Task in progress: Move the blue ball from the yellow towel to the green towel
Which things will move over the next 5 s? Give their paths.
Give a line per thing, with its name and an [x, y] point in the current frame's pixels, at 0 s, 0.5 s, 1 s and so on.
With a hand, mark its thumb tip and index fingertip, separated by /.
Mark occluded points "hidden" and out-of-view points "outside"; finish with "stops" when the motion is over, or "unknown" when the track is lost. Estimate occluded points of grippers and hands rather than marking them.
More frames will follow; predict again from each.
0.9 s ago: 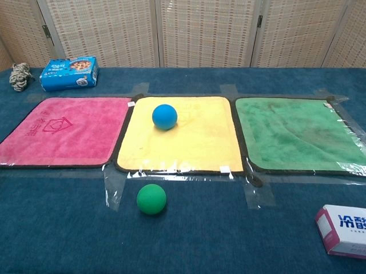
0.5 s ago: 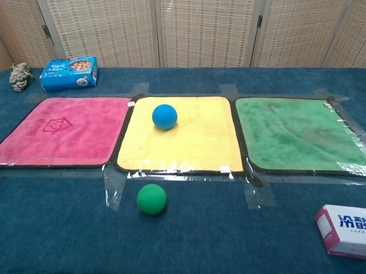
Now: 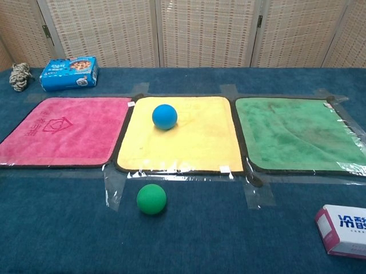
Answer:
blue ball: [165, 117] [165, 117] [165, 117] [165, 117] [165, 117] [165, 117] [171, 118] [183, 118] [185, 118] [185, 118] [189, 119]
robot hand: outside [286, 100]/[250, 85] [240, 99]/[213, 94] [181, 104]/[163, 107] [165, 111]/[148, 112] [162, 115]/[149, 119] [175, 116]/[163, 121] [200, 108]/[186, 113] [188, 112]/[170, 115] [185, 124]/[164, 122] [190, 127]/[175, 128]

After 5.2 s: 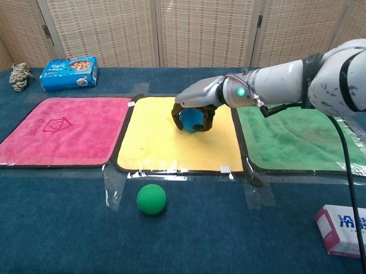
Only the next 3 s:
blue ball: [192, 120] [208, 121] [225, 121] [250, 125] [261, 136] [265, 137] [282, 134]
robot hand: [193, 127]/[181, 129] [208, 126]/[200, 130] [225, 122]/[217, 126] [248, 115]/[239, 118] [240, 131]/[231, 135] [265, 140]/[256, 143] [287, 139]/[280, 142]

